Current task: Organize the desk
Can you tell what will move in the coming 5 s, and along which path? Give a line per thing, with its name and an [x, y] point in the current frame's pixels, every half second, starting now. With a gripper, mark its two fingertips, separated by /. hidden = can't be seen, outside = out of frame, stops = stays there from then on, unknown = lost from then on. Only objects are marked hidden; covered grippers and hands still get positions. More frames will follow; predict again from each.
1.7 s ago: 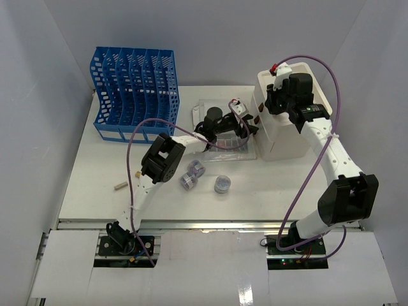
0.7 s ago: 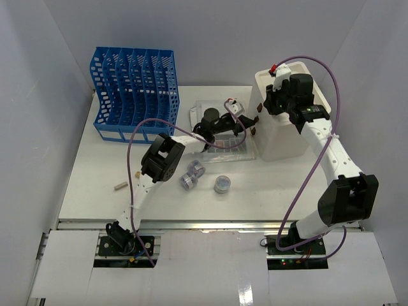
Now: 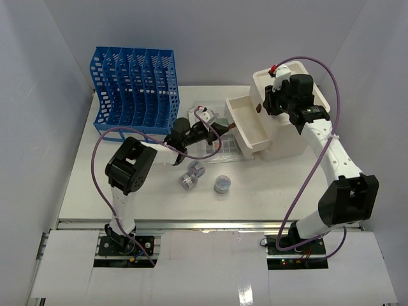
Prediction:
clear jar of silver clips: [222, 184] [222, 184] [222, 184] [222, 184] [222, 184] [223, 180] [226, 154] hidden [252, 134] hidden hidden
robot's left gripper: [228, 129]/[228, 129] [214, 106]/[226, 117] [176, 127]/[190, 130] [155, 171]/[170, 171] [159, 186]/[171, 179] [163, 191]/[175, 182] [166, 192]/[179, 183] [173, 192]/[187, 183] [176, 185]/[192, 177] [179, 179]/[198, 178] [175, 183]/[192, 184]
robot's right gripper: [263, 105]/[267, 103] [255, 110]/[273, 97] [225, 183]/[224, 161] [214, 184]/[218, 165] [217, 190]/[221, 171] [220, 189]/[223, 176] [224, 141]/[231, 126] [245, 130]/[255, 117] [240, 133]/[253, 116] [239, 155]/[251, 138] [239, 159]/[251, 142]

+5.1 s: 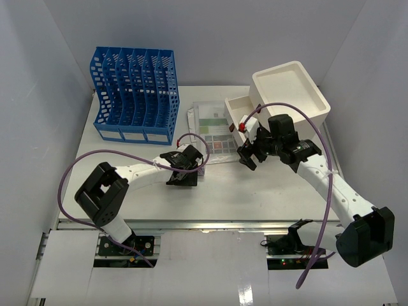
clear jar of colored clips: [198, 168] [198, 170] [198, 167] [198, 169] [198, 169] [198, 169] [198, 169] hidden hidden hidden [239, 110]
robot's left gripper: [175, 182]/[191, 183] [176, 176]/[190, 177] [209, 125]/[224, 126] [234, 109]/[247, 112] [229, 106]/[248, 112] [156, 146]/[177, 144] [137, 179]/[153, 170] [142, 188]/[157, 177] [150, 187]/[164, 177] [155, 189]/[168, 179] [161, 188]/[174, 179]
robot's right gripper: [239, 160]/[251, 143] [240, 162]/[250, 145] [245, 161]/[256, 142] [252, 161]/[265, 141] [249, 170]/[257, 150] [214, 183]/[217, 164] [195, 175]/[193, 157] [199, 177]/[198, 164] [201, 156]/[202, 143] [232, 104]/[240, 93] [234, 108]/[246, 90]

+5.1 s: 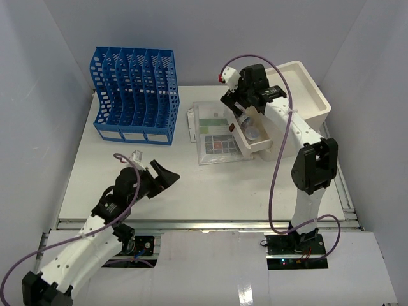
white drawer with brown tab: [250, 126] [250, 126] [251, 125] [268, 120] [277, 118] stops
white drawer with brown tab: [270, 131] [270, 131] [271, 131] [273, 129] [273, 129] [273, 129] [271, 129] [270, 129] [260, 131] [249, 134] [249, 134]
clear jar of silver clips: [252, 134] [252, 134] [253, 133] [266, 129] hidden hidden hidden hidden hidden hidden hidden
clear jar of colored clips: [245, 121] [245, 122] [247, 120] [259, 117] hidden hidden hidden hidden hidden hidden hidden
clear jar of colored clips: [239, 110] [239, 110] [240, 109] [254, 106] hidden hidden hidden hidden hidden hidden hidden
clear document pouch: [221, 132] [221, 132] [221, 132] [221, 132] [221, 132] [221, 132] [221, 132] [221, 132] [213, 136] [203, 141] [203, 141]
white spiral notebook: [209, 124] [209, 124] [209, 124] [209, 124] [209, 124] [209, 124] [209, 124] [209, 124] [199, 128] [189, 132] [189, 132]
robot's left gripper: [165, 184]/[178, 176] [206, 144]/[216, 140] [226, 131]/[235, 129] [253, 125]/[262, 124] [247, 134]/[257, 133] [248, 131]/[255, 139] [253, 123]/[259, 132] [253, 126]/[257, 131] [247, 134]/[247, 134] [231, 136]/[235, 141] [225, 117]/[238, 128]
robot's right gripper: [233, 108]/[246, 90] [250, 94]/[264, 84] [265, 105]/[271, 102] [266, 104]/[270, 102] [268, 103]/[272, 102] [268, 103]/[272, 102] [266, 104]/[270, 102] [265, 105]/[269, 103] [268, 104]/[272, 102] [265, 103]/[276, 99] [258, 120]/[274, 105]

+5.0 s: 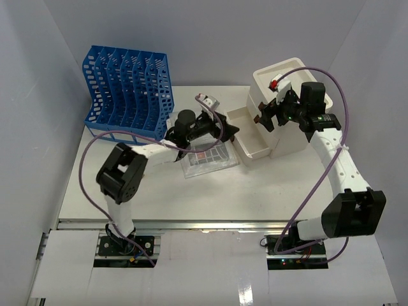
small yellow eraser: [140, 175] hidden hidden [142, 175] [183, 161] [243, 135] hidden hidden [261, 139] stops
robot's left gripper: [225, 117]/[238, 128] [153, 167]/[168, 157] [136, 183]/[146, 173] [136, 174]/[140, 171] [182, 166]/[186, 163] [243, 129]/[247, 128] [232, 129]/[248, 127] [148, 132]/[169, 127] [111, 158]/[129, 146] [111, 161]/[128, 150] [114, 165]/[131, 154]
robot's right gripper: [258, 120]/[274, 106] [236, 157]/[243, 140] [235, 164]/[242, 147] [235, 164]/[242, 147] [243, 155]/[252, 137] [250, 153]/[260, 135] [245, 162]/[251, 143] [199, 182]/[200, 163] [142, 196]/[139, 178] [132, 192]/[127, 172] [125, 192]/[123, 182]

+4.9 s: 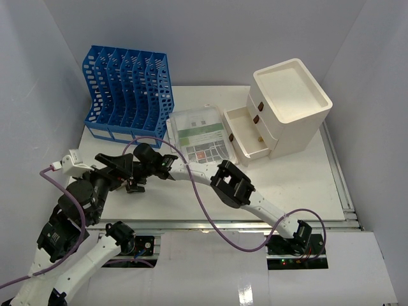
white drawer with brown tab: [249, 134] [249, 134] [249, 134] [249, 134] [249, 134] [249, 134] [261, 131] [266, 130] [270, 129] stops
long grey eraser: [120, 186] [127, 183] [183, 135] hidden [241, 140] [241, 139] hidden hidden hidden hidden hidden
robot's left gripper: [114, 164]/[130, 153] [116, 168]/[132, 156] [136, 165]/[150, 159] [185, 166]/[200, 165] [202, 160]/[215, 159] [226, 144]/[232, 143] [235, 136]/[242, 136] [249, 131]/[257, 130] [235, 124]/[247, 124] [194, 125]/[211, 131] [164, 158]/[180, 163]
robot's right gripper: [127, 192]/[124, 176] [124, 189]/[123, 187] [176, 140]/[176, 138] [237, 129]/[242, 124] [231, 135]/[244, 121] [263, 96]/[285, 83] [267, 104]/[271, 102] [267, 104]/[271, 102] [259, 108]/[277, 99] [236, 114]/[251, 98] [215, 139]/[229, 129]

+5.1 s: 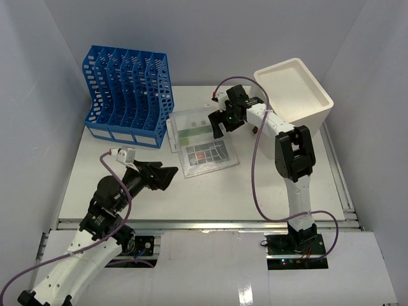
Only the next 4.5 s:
clear document pouch: [203, 141] [203, 141] [203, 141] [208, 147] [217, 139] [224, 133] [229, 131] [229, 131] [231, 129] [228, 128]
robot's left gripper: [162, 162]/[177, 167] [158, 174]/[172, 175] [159, 176]/[172, 177] [165, 173]/[178, 172] [176, 172]/[189, 170] [183, 155]/[195, 156] [196, 145]/[203, 143] [207, 122]/[210, 123] [213, 122]/[213, 122] [209, 124]/[209, 125]
robot's right gripper: [215, 137]/[229, 129] [217, 135]/[231, 129] [222, 133]/[225, 132] [230, 137]/[230, 136] [233, 128]/[233, 128] [237, 122]/[237, 122] [240, 125]/[240, 124] [239, 126]/[240, 125] [243, 122]/[244, 121] [245, 117]/[245, 117]

